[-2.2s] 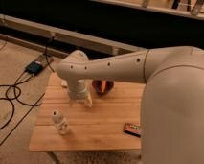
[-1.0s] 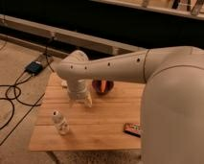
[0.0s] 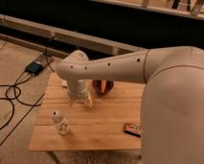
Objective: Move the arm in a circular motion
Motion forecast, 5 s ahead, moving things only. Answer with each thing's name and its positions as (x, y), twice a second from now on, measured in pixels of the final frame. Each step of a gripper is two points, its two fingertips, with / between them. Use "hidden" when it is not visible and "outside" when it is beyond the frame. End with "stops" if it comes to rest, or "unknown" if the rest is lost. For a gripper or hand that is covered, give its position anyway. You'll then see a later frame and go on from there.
robot's right gripper: (72, 109)/(92, 107) (81, 102)/(100, 101) (81, 92)/(100, 90) (70, 88)/(88, 84) (58, 95)/(77, 89) (57, 107)/(77, 101) (64, 111)/(84, 106) (76, 108)/(96, 105) (92, 98)/(112, 98) (97, 85)/(116, 85) (86, 80)/(104, 78)

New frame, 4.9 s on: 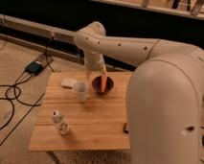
robot's right gripper: (88, 81)/(107, 79) (76, 80)/(94, 76) (66, 87)/(84, 82) (66, 98)/(84, 93) (73, 108)/(92, 104) (87, 110)/(106, 108) (101, 101)/(120, 102) (99, 84)/(117, 85) (85, 79)/(103, 77) (70, 85)/(87, 82) (64, 96)/(82, 92)

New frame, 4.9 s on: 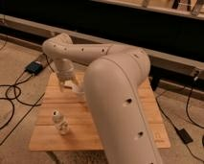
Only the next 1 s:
robot's right gripper: (63, 94)/(81, 90) (72, 106)/(91, 104) (81, 108)/(100, 107)

